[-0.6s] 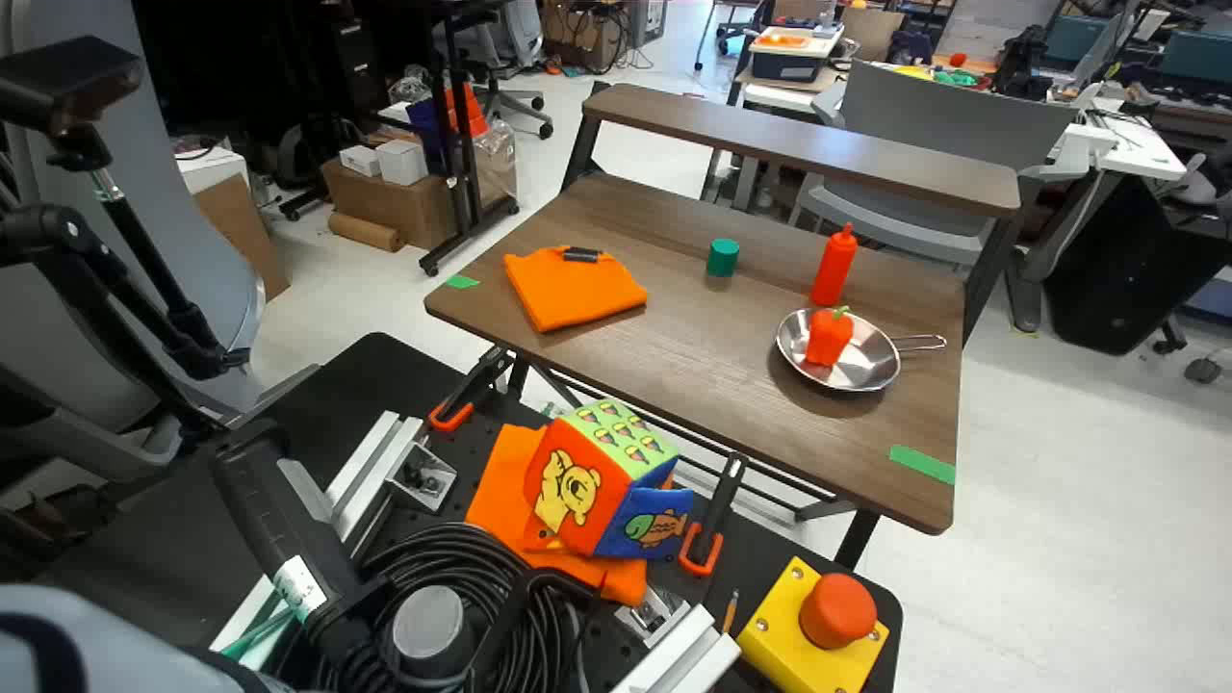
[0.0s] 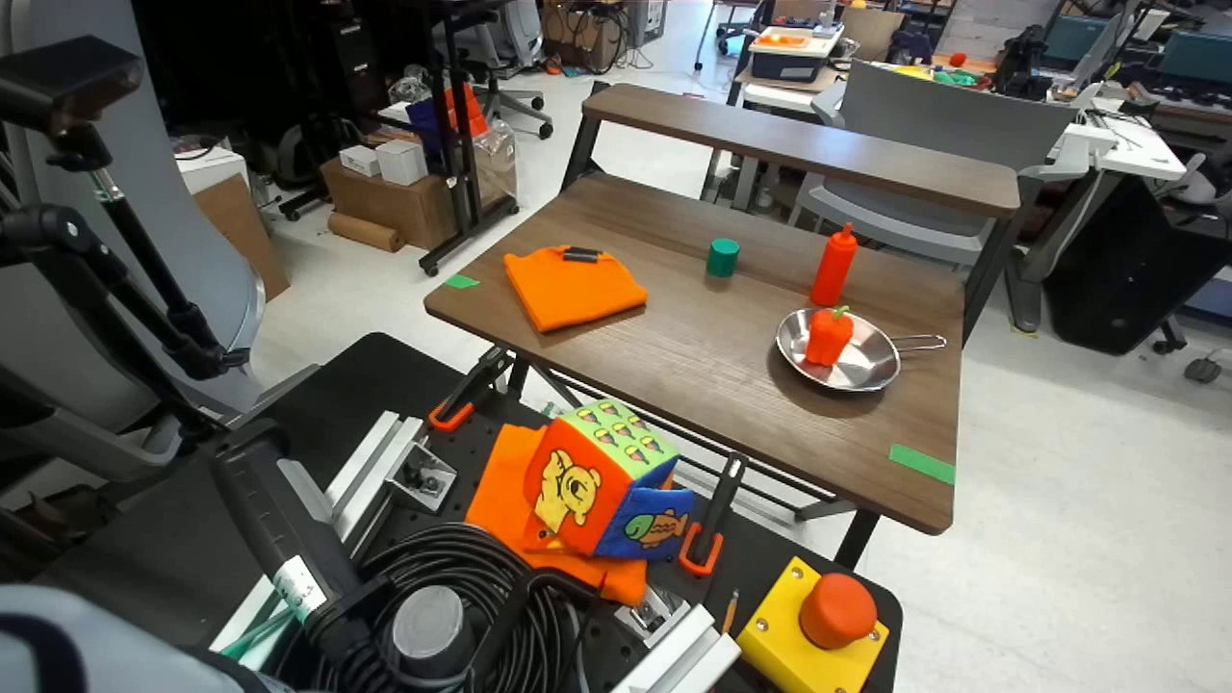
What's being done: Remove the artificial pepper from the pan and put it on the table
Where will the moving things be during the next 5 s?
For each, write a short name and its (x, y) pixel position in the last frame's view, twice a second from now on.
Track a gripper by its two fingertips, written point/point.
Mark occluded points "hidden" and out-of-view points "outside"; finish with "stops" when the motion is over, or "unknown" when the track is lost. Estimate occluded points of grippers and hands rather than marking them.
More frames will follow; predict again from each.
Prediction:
red artificial bell pepper: (830, 337) (830, 337) (830, 337) (830, 337) (830, 337) (830, 337) (830, 337) (857, 324) (915, 298) (974, 271) (971, 273)
gripper: outside outside (983, 151)/(853, 116) (981, 240)/(877, 207) (918, 286)/(832, 257) (880, 314)/(800, 287) (868, 337)/(791, 315) (847, 350)/(806, 338) (914, 316)/(867, 302) (1025, 278)/(971, 260) (990, 289)/(944, 271)

